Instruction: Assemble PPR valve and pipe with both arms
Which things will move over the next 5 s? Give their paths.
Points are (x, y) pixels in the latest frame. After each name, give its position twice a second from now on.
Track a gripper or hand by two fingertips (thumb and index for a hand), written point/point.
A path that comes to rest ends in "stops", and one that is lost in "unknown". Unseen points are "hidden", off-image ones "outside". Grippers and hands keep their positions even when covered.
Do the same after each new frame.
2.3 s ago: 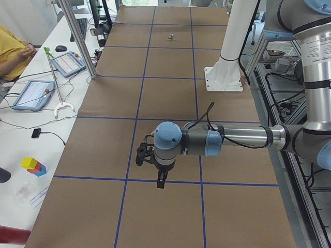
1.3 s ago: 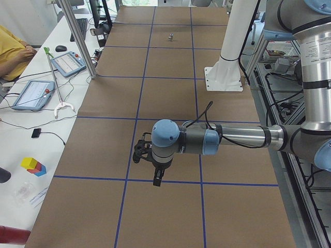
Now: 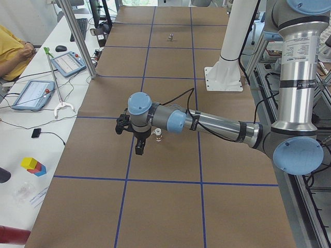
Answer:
hand on the left: (28, 49)/(33, 52) (29, 49)/(33, 52) (29, 49)/(33, 53) (25, 46)/(28, 48) (4, 28)/(2, 24) (12, 34)/(12, 33) (19, 39)/(22, 42) outside outside outside outside
robot's left gripper: (141, 153)/(146, 137) (145, 140)/(151, 126) (153, 136)/(156, 123) (155, 140)/(158, 128) (157, 139)/(159, 127) (158, 139)/(161, 127) (158, 140)/(162, 128) (158, 140)/(162, 128) (158, 140)/(161, 128) (159, 139)/(161, 131) (159, 136)/(160, 131)

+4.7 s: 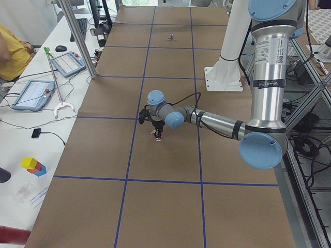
white PPR valve with handle: (158, 134) (154, 127) (152, 118) (152, 102) (153, 87) (153, 74) (155, 74) stops
hand on the left: outside outside outside outside outside outside outside outside (6, 29)/(3, 26) (16, 37)/(16, 37) (27, 46)/(31, 50)
robot's left gripper: (159, 138)/(161, 132) (158, 134)/(159, 128) (152, 120)/(153, 115) (155, 102)/(155, 97) (157, 86)/(157, 82) (156, 75)/(156, 71) (158, 75)/(158, 71) (158, 75)/(158, 72) (159, 76)/(159, 72) (159, 75)/(159, 71) (158, 74)/(158, 67)

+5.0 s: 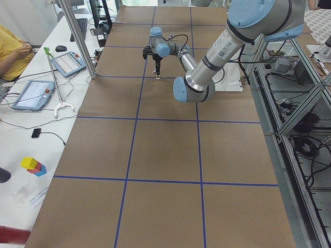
hand on the left: (27, 47)/(32, 50) (26, 46)/(30, 50) (26, 45)/(29, 49) (25, 45)/(28, 49) (24, 45)/(28, 49) (24, 45)/(28, 49) (18, 41)/(19, 43) (8, 35)/(4, 33) outside outside outside
robot's left gripper: (158, 75)/(159, 68) (153, 74)/(154, 65) (146, 91)/(151, 82) (140, 124)/(148, 111) (149, 149)/(158, 134) (150, 150)/(159, 135) stops
robot's right gripper: (164, 4)/outside (164, 4)/outside (163, 6)/(162, 3) (162, 9)/(162, 6) (165, 17)/(164, 13) (170, 28)/(170, 24) (172, 36)/(171, 31) (172, 38)/(171, 34) (171, 38)/(171, 36) stops

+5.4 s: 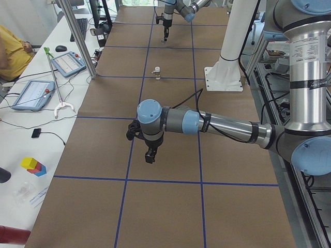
small metal pipe fitting: (164, 41) (158, 42) (154, 50) (151, 59) (151, 64) (154, 64) (155, 65) (156, 65) stops
robot's left gripper: (153, 161)/(160, 144) (161, 176)/(165, 158) (165, 182)/(167, 162) stops
robot's right gripper: (165, 41)/(165, 40) (158, 42)/(158, 41) (155, 46)/(156, 45) (151, 60)/(152, 58) (152, 65)/(152, 63) (155, 65)/(155, 63) (156, 66)/(157, 64) (157, 65)/(157, 63) stops

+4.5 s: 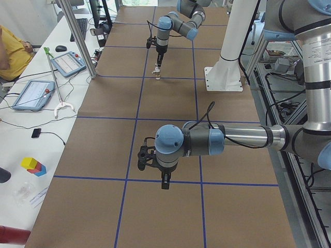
hand on the left: outside outside outside outside outside outside (8, 34)/(5, 32) (14, 39)/(17, 42) (21, 43)/(25, 49) (25, 45)/(29, 49) (26, 46)/(30, 50)
robot's right gripper: (159, 67)/(159, 64) (159, 67)/(160, 64) (159, 66)/(159, 64) (158, 66)/(158, 63) (158, 66)/(158, 64) (158, 66)/(158, 64) (158, 66)/(158, 64) (158, 67)/(158, 64) (158, 67)/(158, 64) (157, 68)/(159, 61) (154, 65)/(156, 58)

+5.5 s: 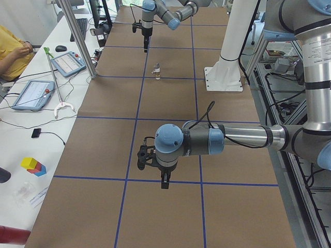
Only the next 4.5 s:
hand on the left: (26, 47)/(30, 50) (17, 40)/(18, 41) (8, 33)/(7, 31) (3, 29)/(1, 26) outside outside (5, 28)/(1, 24) (11, 33)/(10, 32) (17, 39)/(18, 41) (21, 43)/(25, 48)
robot's left gripper: (165, 184)/(167, 163) (165, 184)/(167, 164) (164, 183)/(167, 163) (165, 184)/(167, 164) (165, 184)/(167, 164) (166, 186)/(168, 165) (170, 188)/(172, 167) stops
robot's right gripper: (145, 52)/(146, 46) (145, 37)/(143, 31) (151, 22)/(148, 17) (159, 13)/(156, 9) (162, 12)/(160, 7) stops

